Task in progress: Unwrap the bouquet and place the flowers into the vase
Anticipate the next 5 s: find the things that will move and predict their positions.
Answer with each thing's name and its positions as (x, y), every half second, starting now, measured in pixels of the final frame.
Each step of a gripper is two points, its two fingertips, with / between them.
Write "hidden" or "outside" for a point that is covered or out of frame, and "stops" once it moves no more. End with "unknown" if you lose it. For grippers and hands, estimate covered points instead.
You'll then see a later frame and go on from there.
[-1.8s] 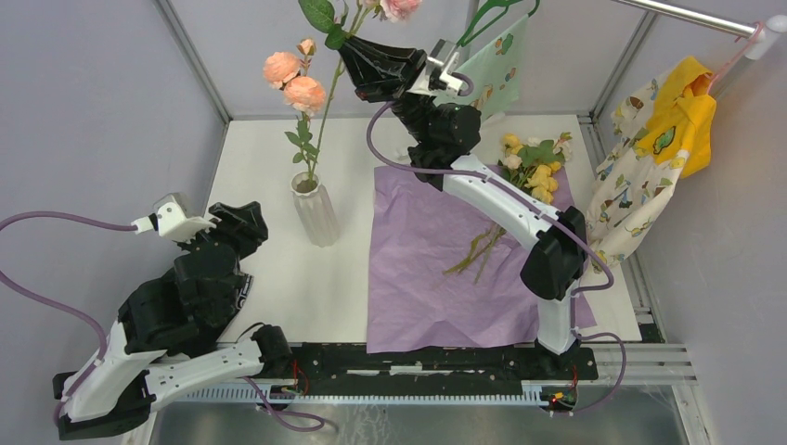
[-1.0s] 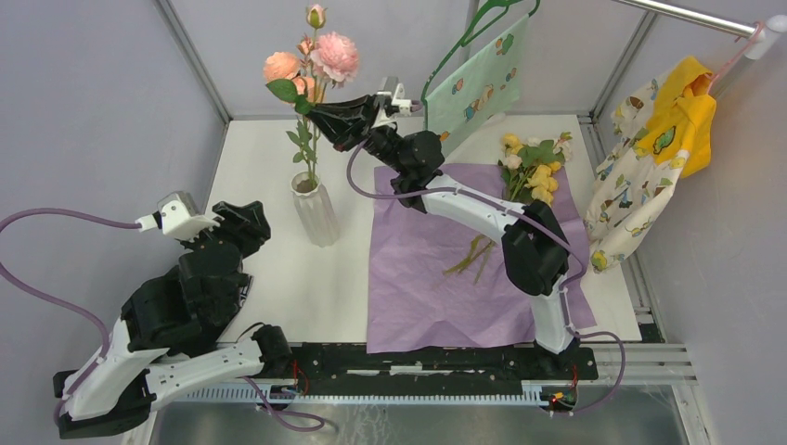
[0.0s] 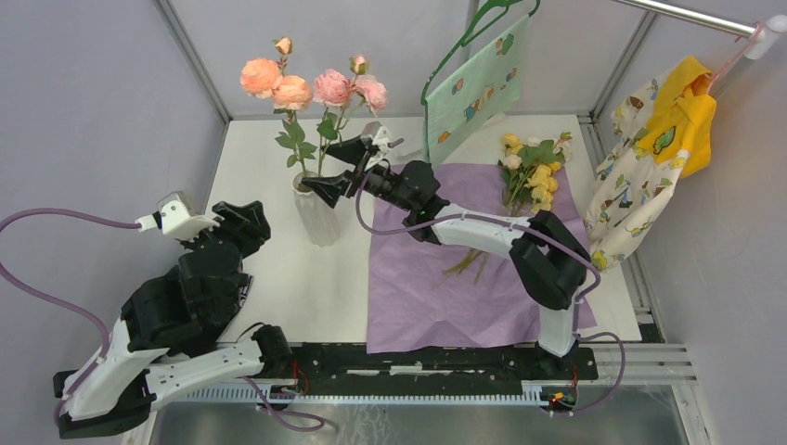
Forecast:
single peach rose: (489, 219) (489, 219) (489, 219) (489, 219) (489, 219) (489, 219) (485, 221) (442, 169) (410, 125) (374, 87) (340, 80)
robot's left gripper: (236, 215)/(257, 202) (236, 215)/(257, 202) (243, 212)/(262, 200) stops
robot's right gripper: (303, 179)/(320, 149) (366, 177)/(396, 151) (467, 169)/(501, 170) (491, 192)/(503, 194) (497, 184)/(512, 187) (502, 184)/(507, 185) (495, 188)/(495, 188) (451, 142)/(451, 142) (410, 114)/(410, 114) (384, 34)/(384, 34) (332, 31)/(332, 31)

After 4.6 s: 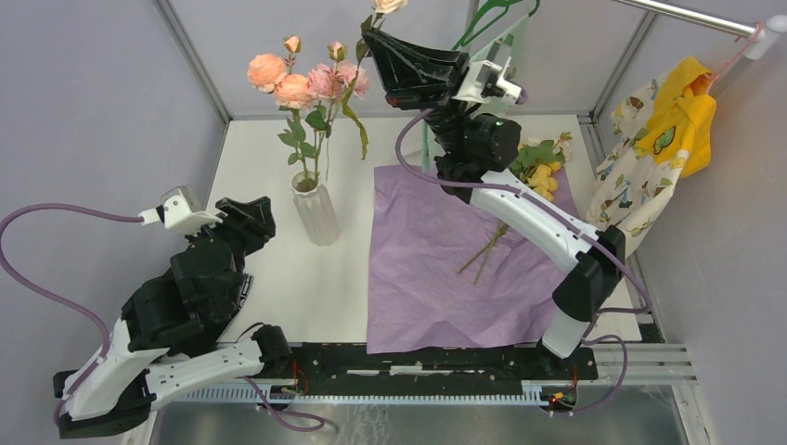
single peach rose: (360, 76) (333, 81) (299, 101) (297, 96) (284, 93) (278, 103) (279, 108) (283, 110) (286, 112) (286, 129) (283, 147)
robot's left gripper: (246, 209)/(265, 198) (247, 209)/(267, 198) (244, 209)/(263, 199) (241, 211)/(260, 200) (241, 211)/(260, 200) (241, 210)/(260, 200) (241, 210)/(261, 200) (244, 210)/(263, 199) (243, 209)/(262, 198) (220, 178)/(235, 165) (227, 174)/(242, 161)
robot's right gripper: (366, 30)/(366, 30) (322, 36)/(322, 36) (290, 81)/(290, 81) (285, 70)/(285, 70) (274, 64)/(274, 64) (271, 73)/(271, 73) (273, 78)/(273, 78) (290, 69)/(290, 69) (290, 80)/(290, 80) (278, 108)/(278, 108) (283, 142)/(283, 142)

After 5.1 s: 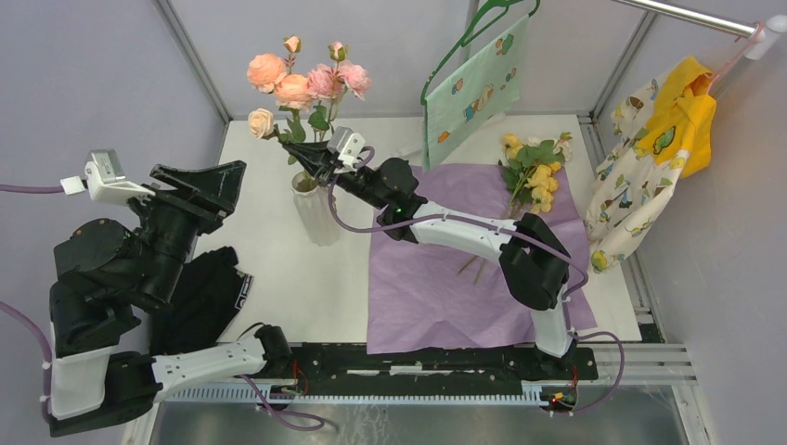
single peach rose: (283, 152) (301, 184) (327, 165) (341, 153) stops
cream white flower stem: (528, 193) (528, 193) (528, 193) (528, 193) (528, 193) (528, 194) (530, 195) (530, 195) (529, 195) (521, 190) (501, 187)
yellow flower stem: (518, 197) (518, 197) (518, 197) (518, 197) (518, 197) (518, 197) (518, 197) (518, 197) (518, 197) (514, 200) (503, 207)
robot's left gripper: (228, 174)/(242, 161) (229, 177)/(244, 165) (233, 183)/(249, 171) (240, 188)/(257, 177) (284, 187)/(306, 179) (286, 189)/(308, 182) (296, 191)/(319, 185) stops
robot's right gripper: (283, 144)/(284, 144) (287, 176)/(309, 144) (315, 194)/(339, 163) (373, 190)/(404, 169) (492, 152)/(508, 154) (492, 191)/(504, 193) (505, 198)/(517, 200) (510, 193)/(521, 196) (516, 202)/(520, 203) (515, 199)/(515, 199) (488, 170)/(488, 170)

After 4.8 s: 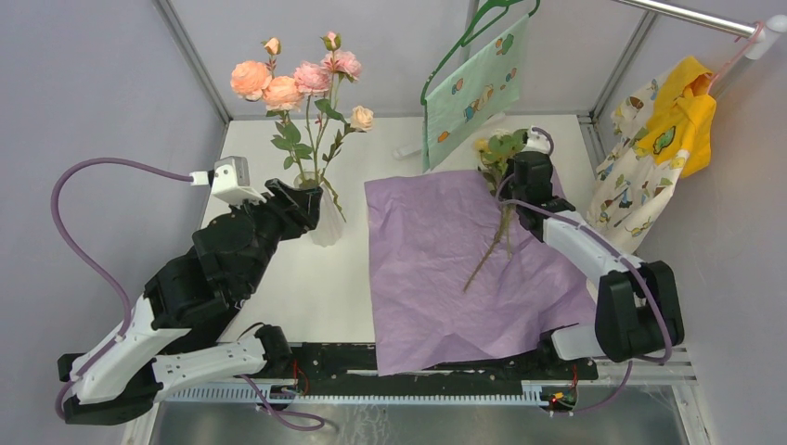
cream white flower stem: (508, 182) (486, 197) (487, 197) (489, 197) (489, 197) (487, 182) (487, 119) (416, 101) (342, 85) (277, 72) (273, 79)
robot's left gripper: (297, 193)/(319, 187) (297, 194)/(319, 188) (295, 196)/(318, 190) (292, 198)/(314, 192) (290, 199)/(312, 193) (290, 199)/(312, 193) (294, 198)/(316, 193) (244, 210)/(267, 198) (224, 218)/(245, 205) stops
robot's right gripper: (505, 178)/(505, 178) (475, 168)/(482, 168) (475, 199)/(487, 199) (477, 186)/(486, 188) (482, 197)/(491, 198) (483, 196)/(483, 196) (473, 147)/(473, 147) (368, 138)/(368, 138) (300, 103)/(300, 103) (273, 85)/(273, 85) (274, 117)/(274, 117)

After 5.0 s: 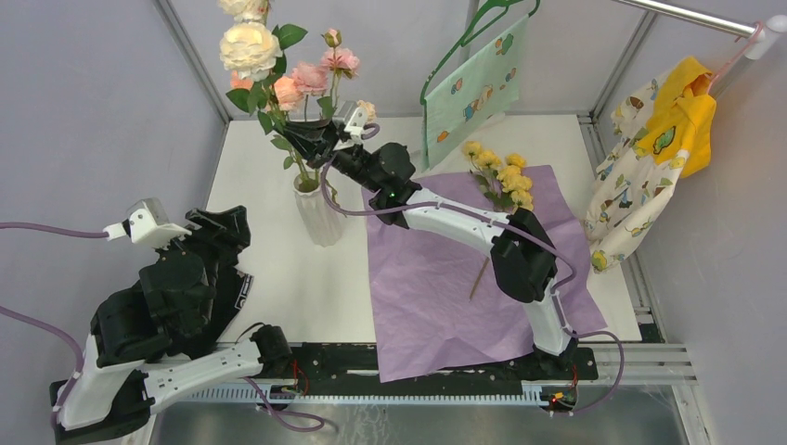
cream white flower stem: (273, 80) (300, 124) (334, 155) (333, 159) stops
yellow flower stem: (500, 207) (500, 207) (500, 207) (500, 207) (500, 207) (500, 207) (500, 207) (495, 210) (479, 179) (449, 122) (369, 115)
green cloth on hanger: (476, 81) (476, 81) (476, 81) (476, 81) (476, 81) (476, 81) (476, 81) (476, 81) (472, 83) (465, 84) (491, 75)
robot's left gripper: (220, 220)/(241, 207) (220, 220)/(241, 207) (226, 219)/(247, 206) (237, 216)/(259, 204) (275, 206)/(298, 197) (267, 207)/(289, 198) (267, 207)/(290, 198) (269, 207)/(291, 198) (269, 207)/(292, 198) (230, 212)/(252, 200) (210, 221)/(232, 207)
robot's right gripper: (275, 123)/(275, 123) (294, 168)/(301, 156) (320, 186)/(333, 166) (376, 207)/(393, 193) (483, 169)/(502, 170) (490, 195)/(510, 195) (495, 210)/(512, 211) (496, 207)/(496, 207) (483, 184)/(483, 184) (470, 150)/(470, 150) (389, 160)/(389, 160)

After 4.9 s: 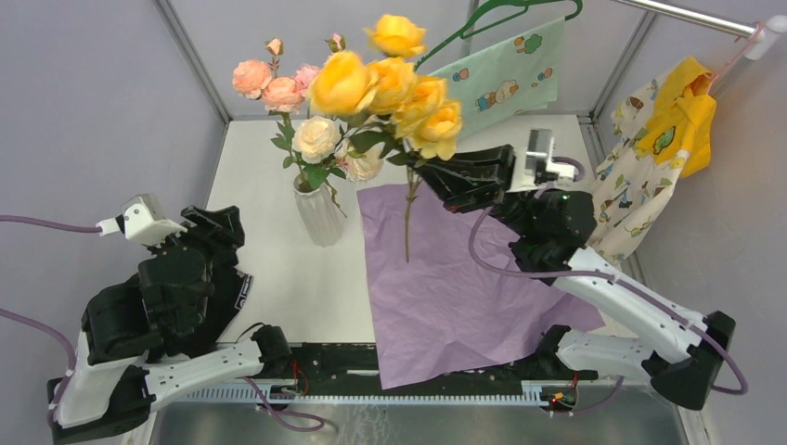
yellow flower stem: (391, 113) (228, 126) (202, 118) (188, 117) (192, 126) (194, 132) (193, 133) (191, 135) (193, 140) (200, 148) (207, 154)
green cloth on hanger: (494, 74) (469, 81) (483, 78) (492, 76) (491, 76) (490, 77) (487, 78) stops
robot's left gripper: (211, 220)/(234, 207) (200, 225)/(222, 211) (194, 229)/(215, 215) (187, 229)/(209, 215) (187, 229)/(209, 215) (186, 230)/(207, 215) (185, 230)/(206, 215) (183, 230)/(204, 215) (181, 230)/(202, 215) stops
robot's right gripper: (407, 156)/(407, 156) (286, 157)/(286, 157) (230, 134)/(230, 134) (242, 139)/(242, 139) (246, 139)/(246, 139) (245, 140)/(245, 140) (246, 138)/(246, 138) (245, 139)/(245, 139) (244, 139)/(244, 139) (249, 153)/(249, 153) (260, 166)/(260, 166)

